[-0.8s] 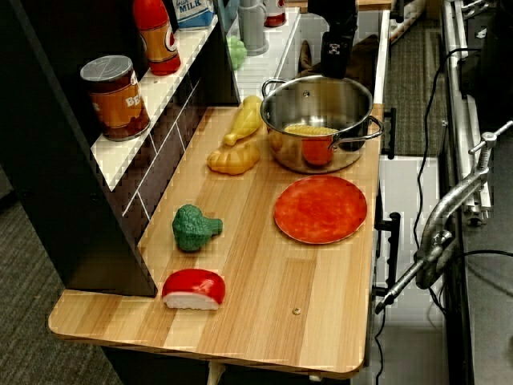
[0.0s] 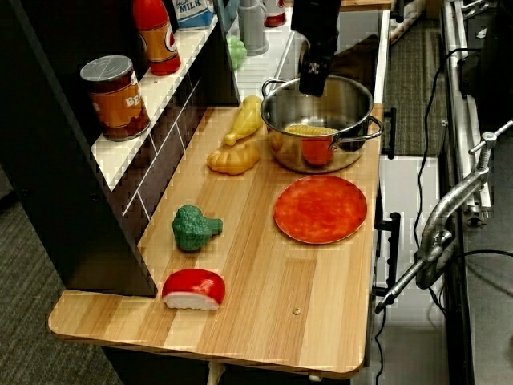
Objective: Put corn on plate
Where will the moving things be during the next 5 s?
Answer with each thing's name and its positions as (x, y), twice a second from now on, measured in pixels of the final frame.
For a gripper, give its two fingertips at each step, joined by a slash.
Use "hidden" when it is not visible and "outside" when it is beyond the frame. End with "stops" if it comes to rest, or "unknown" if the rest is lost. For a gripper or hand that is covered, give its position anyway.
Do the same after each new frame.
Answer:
yellow corn cob: (313, 137) (313, 137) (313, 137) (313, 137) (314, 140) (316, 136) (315, 100) (314, 63) (312, 97) (311, 144) (319, 170)
black robot gripper: (311, 95)/(311, 68) (301, 124)/(304, 96) (309, 125)/(310, 97) (317, 126)/(316, 98) (313, 138)/(314, 112) (306, 143)/(310, 120) (302, 109)/(304, 89) (298, 76)/(298, 58) (294, 111)/(293, 93) (292, 157)/(290, 136) (295, 172)/(293, 145)

